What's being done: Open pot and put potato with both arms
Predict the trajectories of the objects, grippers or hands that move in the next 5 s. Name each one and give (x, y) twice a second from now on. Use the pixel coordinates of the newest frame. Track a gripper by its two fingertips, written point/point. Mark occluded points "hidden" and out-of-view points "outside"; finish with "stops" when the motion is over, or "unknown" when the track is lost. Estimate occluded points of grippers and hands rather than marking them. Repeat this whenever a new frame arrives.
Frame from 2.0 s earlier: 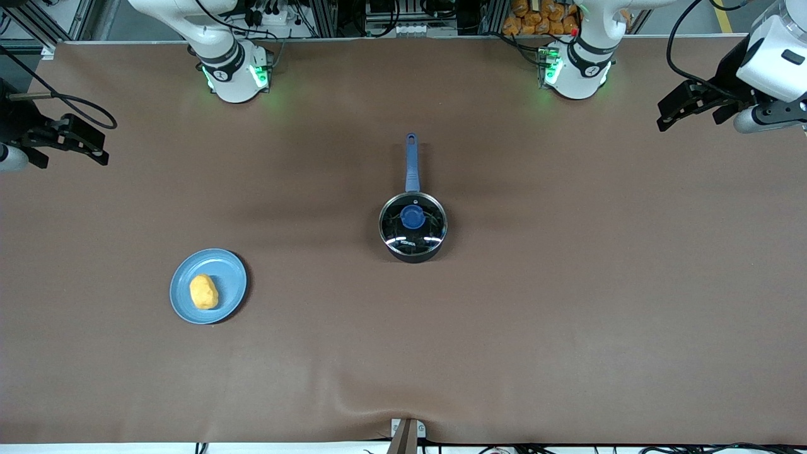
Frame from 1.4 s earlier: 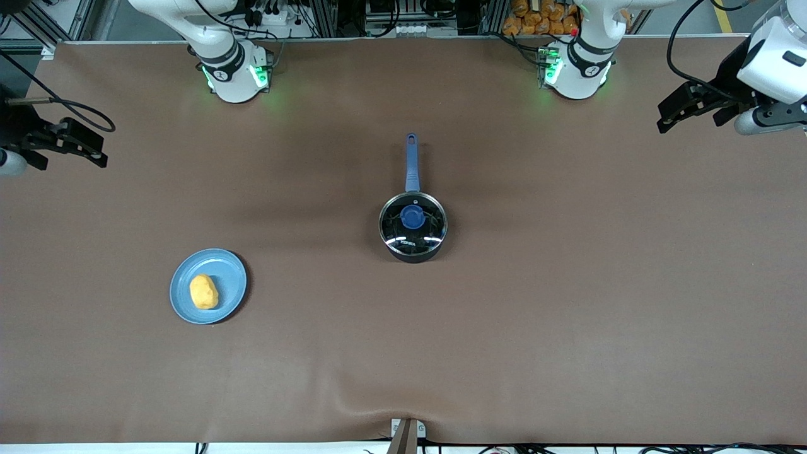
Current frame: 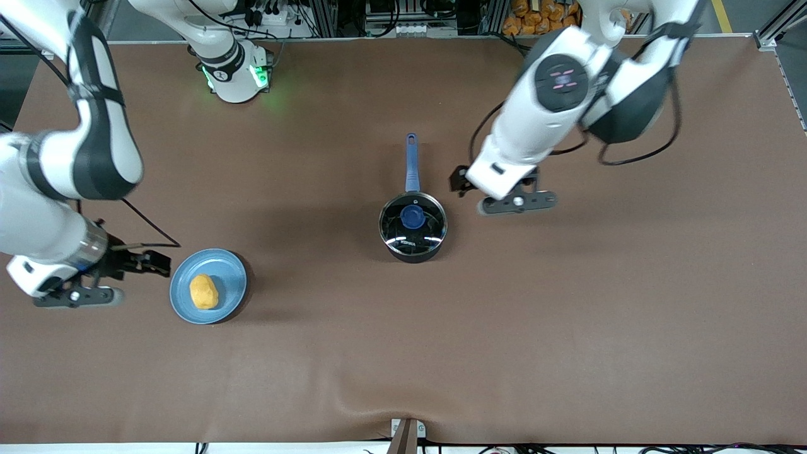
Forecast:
yellow potato: (203, 291) (203, 291) (203, 291) (200, 293) (198, 294) (197, 294) (194, 295) (192, 295) (198, 293) (259, 273) (319, 250)
glass lid with blue knob: (412, 223) (412, 223) (412, 223) (412, 223) (412, 223) (412, 223) (414, 224) (444, 229) (528, 247) (598, 253) (615, 256)
robot's left gripper: (461, 194)/(503, 189) (407, 219)/(444, 207) (393, 229)/(425, 213) (393, 228)/(424, 212) (393, 227)/(423, 212) (400, 226)/(420, 215) (401, 226)/(421, 215) (431, 226)/(454, 215) (518, 245)/(545, 236) (591, 255)/(618, 249) (615, 260)/(639, 257)
robot's right gripper: (124, 275)/(166, 273) (155, 295)/(193, 292) (173, 299)/(209, 295) (175, 302)/(209, 297) (181, 299)/(215, 294) (181, 298)/(214, 294) (175, 298)/(208, 294) (187, 297)/(206, 295) (191, 297)/(210, 294) (247, 278)/(268, 277) (338, 247)/(359, 249)

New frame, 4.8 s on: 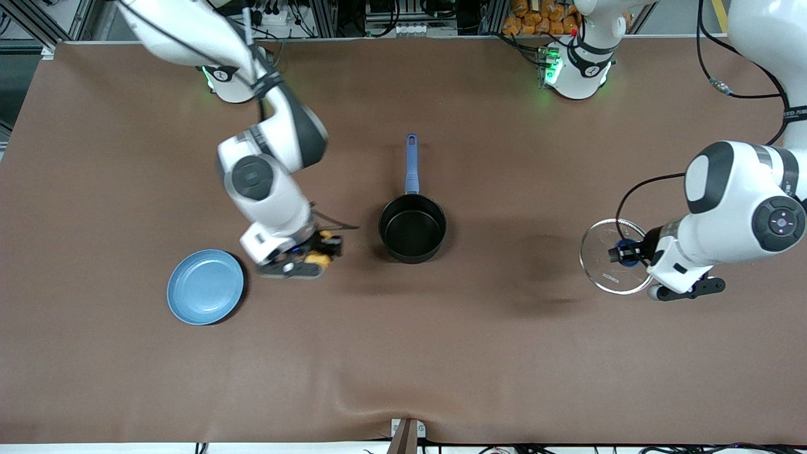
yellow potato: (319, 250) hidden (398, 236) (405, 229) (407, 229) (406, 233) stops
glass lid with blue knob: (618, 256) (610, 257) (602, 256) (598, 255) (595, 254) stops
robot's left gripper: (613, 258)/(638, 253) (606, 259)/(629, 258) (597, 254)/(619, 254) (593, 252)/(615, 253) (589, 250)/(611, 251) (587, 249)/(609, 250) (585, 250)/(613, 250) (597, 259)/(633, 257) (633, 259)/(677, 255) (653, 252)/(701, 246) (661, 235)/(712, 228)
robot's right gripper: (311, 256)/(332, 257) (363, 245)/(383, 247) (385, 242)/(405, 242) (398, 229)/(418, 228) (396, 233)/(415, 232) (396, 235)/(415, 234) (394, 235)/(417, 235) (394, 238)/(419, 238) (388, 235)/(413, 237) (329, 199)/(358, 202) (168, 184)/(205, 185)

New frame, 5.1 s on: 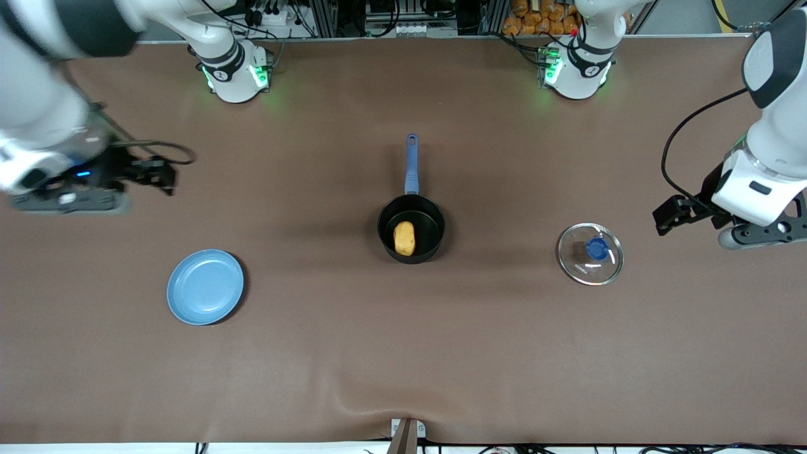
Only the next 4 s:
robot's left gripper: (661, 232)/(712, 225) (679, 194)/(731, 186) (681, 165)/(733, 157) (679, 156)/(730, 149) (675, 149)/(725, 143) (672, 148)/(723, 143) stops
robot's right gripper: (134, 190)/(175, 190) (49, 193)/(100, 198) (57, 194)/(108, 197) (60, 193)/(111, 195) (65, 187)/(116, 189) (66, 184)/(116, 186) (68, 176)/(119, 177) (67, 169)/(118, 170) (68, 167)/(119, 168)

